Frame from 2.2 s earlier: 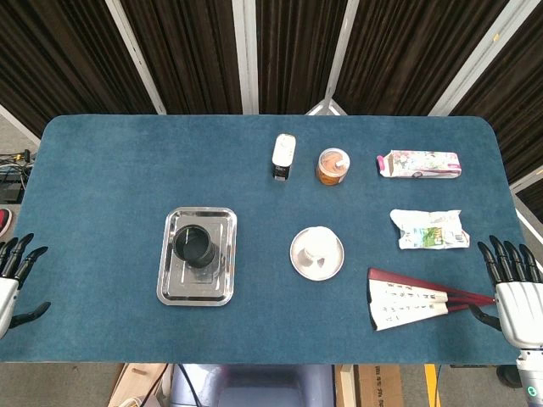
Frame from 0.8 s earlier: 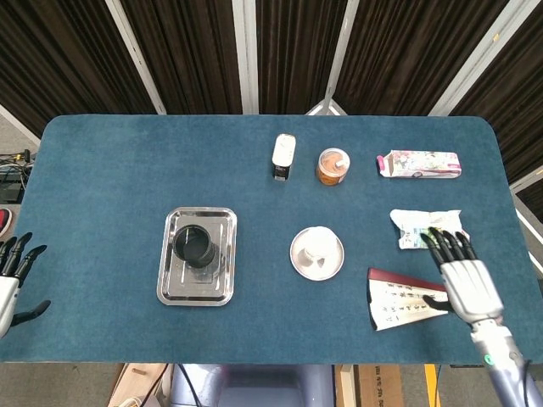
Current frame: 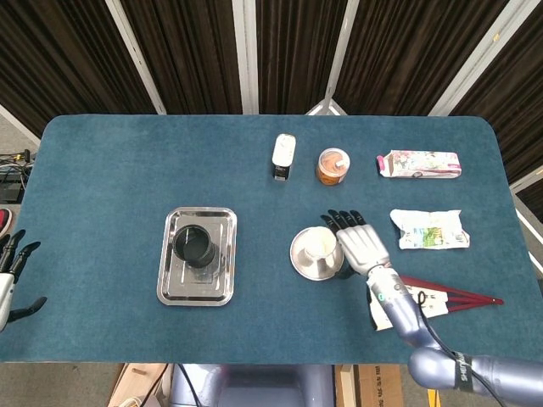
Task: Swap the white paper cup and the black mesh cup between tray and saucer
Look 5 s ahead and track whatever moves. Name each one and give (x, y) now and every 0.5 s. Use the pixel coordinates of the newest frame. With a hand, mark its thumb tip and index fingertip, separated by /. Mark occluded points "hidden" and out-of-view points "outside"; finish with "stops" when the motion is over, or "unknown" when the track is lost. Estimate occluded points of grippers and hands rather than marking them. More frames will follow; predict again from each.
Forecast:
white paper cup: (319, 243) (318, 243) (316, 243) (304, 236) (282, 229) (275, 227) stops
left robot hand: (47, 298)/(40, 242) (43, 296)/(35, 241) (41, 296)/(32, 241) (38, 295)/(28, 240) (27, 293)/(15, 237) (21, 291)/(9, 235) (38, 288)/(30, 233) (66, 285)/(67, 229) (144, 274)/(157, 220) (189, 275)/(205, 224) (200, 273)/(217, 227)
right robot hand: (334, 275)/(322, 215) (324, 267)/(310, 216) (317, 261)/(308, 222) (305, 252)/(297, 217) (283, 245)/(276, 210) (276, 244)/(263, 197) (326, 258)/(315, 200) (410, 281)/(407, 218) (447, 317)/(451, 254) (452, 317)/(459, 253) (453, 317)/(461, 254)

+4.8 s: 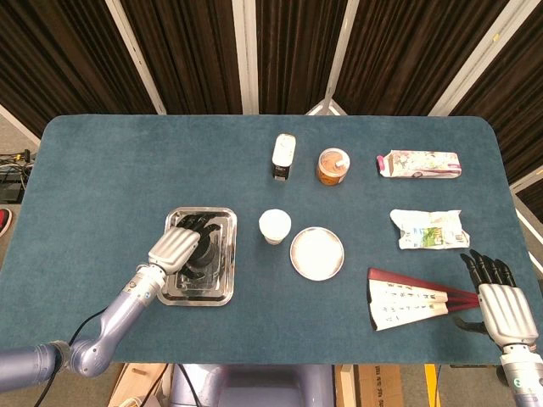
black mesh cup: (193, 246) (193, 246) (192, 249) (212, 256) (256, 274) (259, 278) (260, 275) stops
left robot hand: (204, 275)/(220, 226) (195, 270)/(213, 229) (195, 270)/(210, 238) (210, 274)/(226, 240) (258, 291)/(275, 259) (268, 289)/(283, 264) (270, 287)/(287, 249) (269, 265)/(288, 219) (274, 247)/(295, 200) (283, 247)/(302, 205) (277, 250)/(295, 215)
right robot hand: (453, 318)/(461, 254) (454, 316)/(462, 253) (451, 316)/(460, 254) (454, 315)/(465, 252) (460, 313)/(473, 250) (464, 312)/(478, 248) (469, 311)/(485, 248) (479, 309)/(498, 247) (489, 307)/(509, 245) stops

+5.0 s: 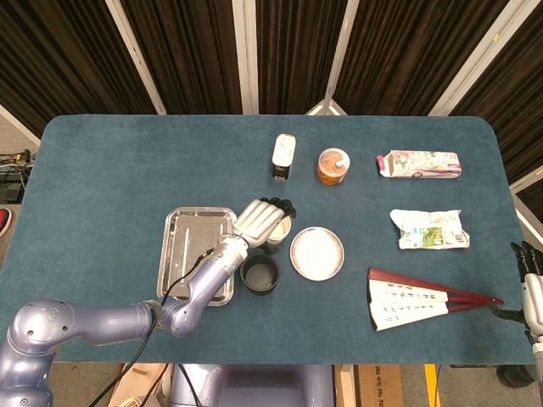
white paper cup: (275, 226) (271, 226) (263, 216) (222, 213) (194, 228) (196, 238) stops
left robot hand: (277, 250)/(295, 215) (271, 244)/(286, 216) (267, 229)/(278, 204) (222, 228)/(236, 202) (196, 242)/(208, 220) (195, 252)/(213, 216) (170, 240)/(188, 195) (63, 280)/(64, 233) (47, 282)/(42, 231) (44, 278)/(37, 227) (37, 275)/(27, 223)
right robot hand: (489, 304)/(511, 243) (488, 305)/(509, 242) (487, 305)/(508, 243) (485, 304)/(508, 243) (486, 304)/(508, 243) (488, 305)/(511, 244) (484, 306)/(504, 244) (423, 291)/(422, 228) (329, 304)/(300, 248) (281, 298)/(249, 246) (257, 293)/(226, 241)

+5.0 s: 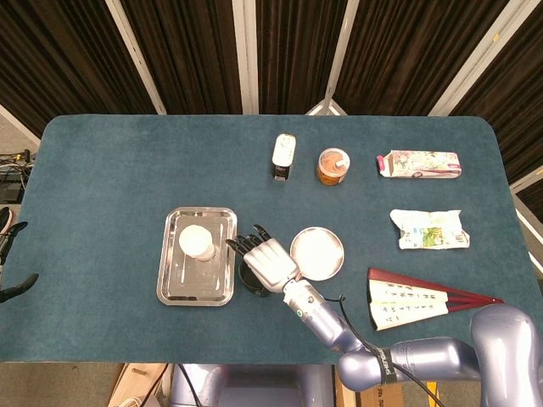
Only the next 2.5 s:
black mesh cup: (259, 274) (260, 273) (272, 264) (312, 242) (324, 244) (327, 246)
right robot hand: (257, 293)/(226, 241) (260, 293)/(240, 253) (273, 284)/(254, 246) (312, 261)/(294, 220) (324, 261)/(306, 219) (326, 265)/(306, 217)

